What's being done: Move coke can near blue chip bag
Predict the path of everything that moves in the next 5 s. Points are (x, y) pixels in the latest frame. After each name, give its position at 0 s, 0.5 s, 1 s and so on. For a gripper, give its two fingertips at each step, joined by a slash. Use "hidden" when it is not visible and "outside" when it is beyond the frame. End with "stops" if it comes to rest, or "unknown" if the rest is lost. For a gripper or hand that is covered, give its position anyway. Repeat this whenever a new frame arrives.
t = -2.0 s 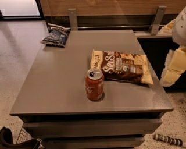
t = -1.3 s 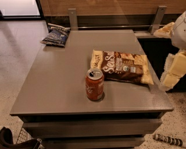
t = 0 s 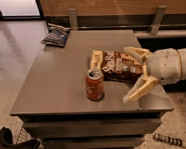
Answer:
red coke can: (94, 84) (94, 84) (94, 84) (94, 84) (94, 84) (94, 84) (94, 84) (93, 85) (92, 86) (92, 79) (93, 60)
robot gripper: (124, 100)/(125, 49) (119, 100)/(122, 52) (115, 101)/(120, 53) (111, 103)/(117, 57) (105, 105)/(112, 60) (98, 104)/(105, 63) (90, 98)/(95, 68) (87, 91)/(92, 73) (86, 91)/(91, 73) (86, 84)/(90, 67) (87, 62)/(92, 49)

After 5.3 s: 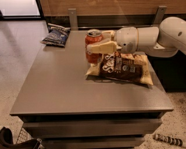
red coke can: (94, 46) (93, 31) (88, 23) (82, 21) (80, 23) (77, 25) (76, 28) (77, 32) (77, 35) stops
robot gripper: (88, 48)/(92, 37) (87, 32)/(91, 22) (82, 22)/(86, 15) (76, 20)/(81, 13) (74, 22)/(78, 16) (71, 25)/(76, 19) (71, 28)/(75, 22) (72, 31)/(76, 25) (72, 35)/(76, 28) stops

